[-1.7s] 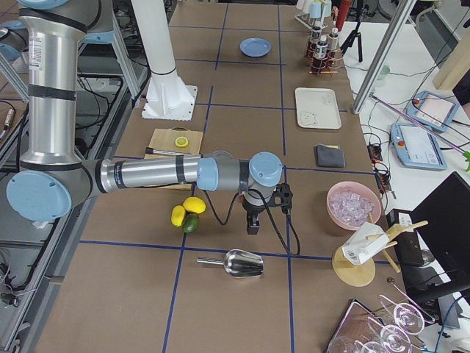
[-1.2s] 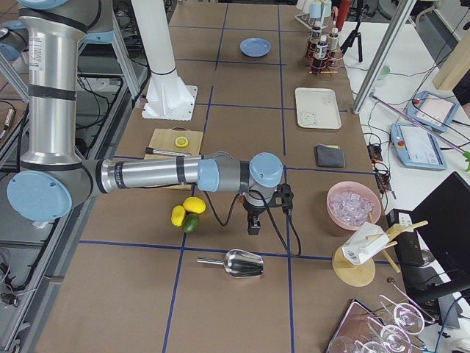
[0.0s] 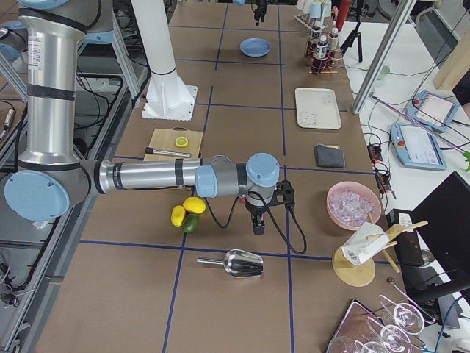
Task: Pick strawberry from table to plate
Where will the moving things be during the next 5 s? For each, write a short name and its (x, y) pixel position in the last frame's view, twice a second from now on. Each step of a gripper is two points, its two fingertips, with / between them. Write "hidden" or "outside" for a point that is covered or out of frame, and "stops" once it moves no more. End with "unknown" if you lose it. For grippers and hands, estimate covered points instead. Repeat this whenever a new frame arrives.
blue plate: (255, 47) (255, 47) (255, 47) (256, 56) (257, 66) (257, 77) (251, 98) (249, 103) stops
robot's left gripper: (262, 24)/(257, 28) (261, 37)/(257, 40) (261, 42)/(257, 45) (260, 44)/(260, 45) (263, 48)/(263, 48) (256, 73)/(256, 73) (250, 93)/(250, 93) (249, 96)/(248, 96) (249, 96)/(249, 96) (249, 92)/(249, 94) (253, 82)/(253, 85)
robot's right gripper: (253, 205)/(256, 229) (253, 205)/(257, 229) (253, 205)/(257, 229) (253, 203)/(257, 227) (253, 198)/(257, 223) (254, 196)/(258, 221) (255, 195)/(259, 219) (254, 194)/(259, 218) (253, 187)/(258, 211) (251, 180)/(255, 202) (248, 180)/(250, 198)

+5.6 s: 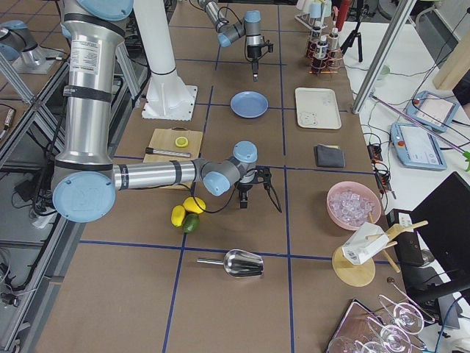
robot's left gripper: (255, 80)/(255, 83) (255, 80)/(255, 83) (255, 80)/(255, 83) (256, 75)/(256, 78) (258, 64)/(256, 68) (259, 47)/(255, 52) (260, 40)/(255, 45) (260, 39)/(255, 45) (260, 39)/(255, 45) (260, 39)/(255, 44) (264, 25)/(258, 31)
robot's right gripper: (242, 190)/(243, 207) (242, 193)/(243, 208) (243, 196)/(243, 203) (249, 172)/(249, 178) (252, 124)/(250, 130) (246, 96)/(245, 101) (248, 99)/(246, 104) (250, 104)/(249, 108) (250, 104)/(247, 110) (252, 97)/(246, 109) (253, 107)/(248, 122)

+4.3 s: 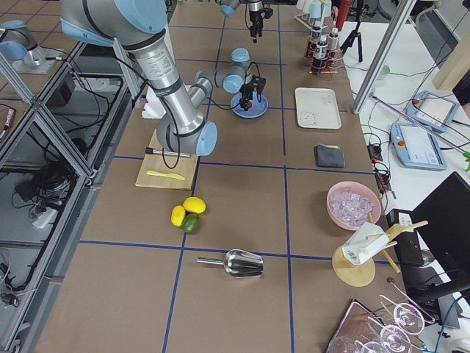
robot's left gripper: (260, 39)/(255, 45) (261, 34)/(256, 39) (268, 10)/(262, 17) outside outside/(257, 1) outside/(260, 1) outside/(260, 2) outside/(258, 2) stops
robot's right gripper: (251, 101)/(246, 110) (252, 99)/(246, 112) (259, 127)/(256, 144) (267, 182)/(270, 204) (263, 201)/(267, 225) (263, 201)/(268, 225) (264, 200)/(269, 224) (265, 200)/(269, 224) (265, 199)/(270, 223) stops

